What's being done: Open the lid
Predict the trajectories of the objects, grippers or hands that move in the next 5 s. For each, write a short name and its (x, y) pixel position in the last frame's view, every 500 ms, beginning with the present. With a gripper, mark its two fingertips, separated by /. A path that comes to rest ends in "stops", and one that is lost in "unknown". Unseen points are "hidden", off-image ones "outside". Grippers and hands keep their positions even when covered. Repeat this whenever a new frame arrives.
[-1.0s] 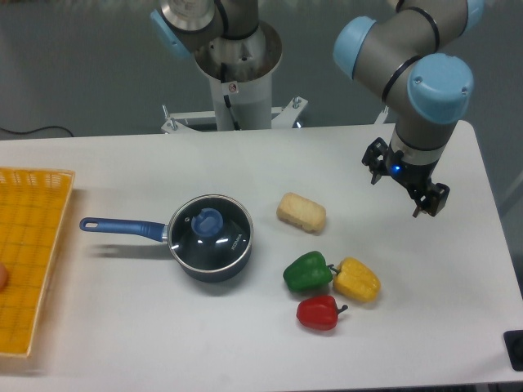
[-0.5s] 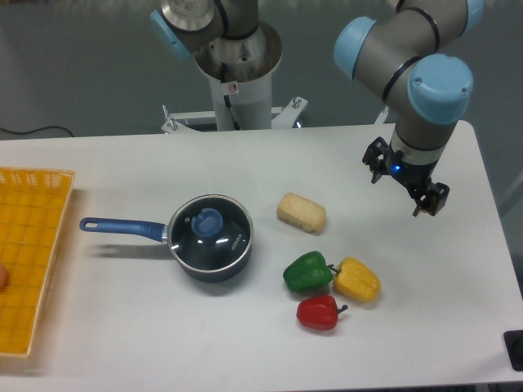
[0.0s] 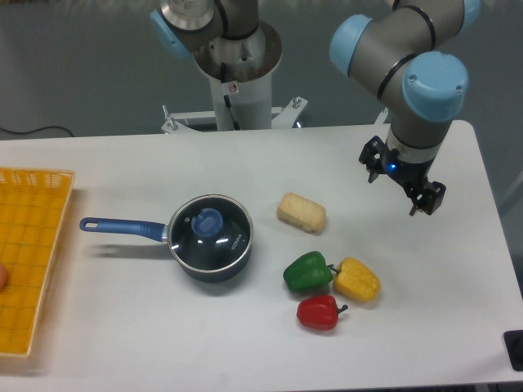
gripper: (415, 211)/(375, 181) (373, 218)/(334, 189) (333, 216)/(299, 185) (276, 213)/(249, 180) (246, 217)/(222, 183) (251, 220)/(218, 194) (250, 218)/(209, 203) (246, 211)/(202, 205) (236, 219)/(190, 217) (238, 224)/(192, 228) (240, 220)/(195, 228)

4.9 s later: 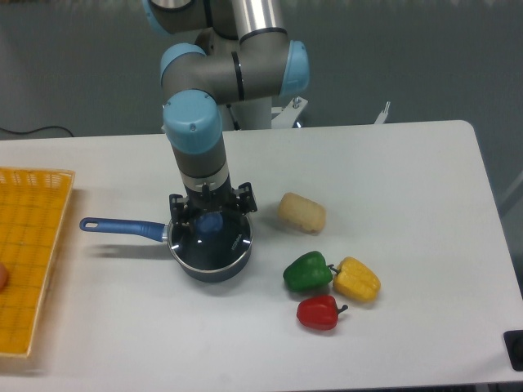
glass lid with blue knob: (210, 233) (210, 233) (210, 233) (210, 233) (210, 233) (210, 233) (210, 233) (209, 233) (210, 233) (217, 230) (223, 228)
gripper: (241, 220)/(196, 228) (228, 224)/(183, 232) (227, 224)/(183, 233) (230, 223)/(186, 232) (234, 223)/(190, 232) (230, 224)/(190, 232) (226, 225)/(191, 232) (223, 226)/(192, 232) (224, 225)/(194, 231) (231, 220)/(201, 227) (237, 217)/(207, 224)

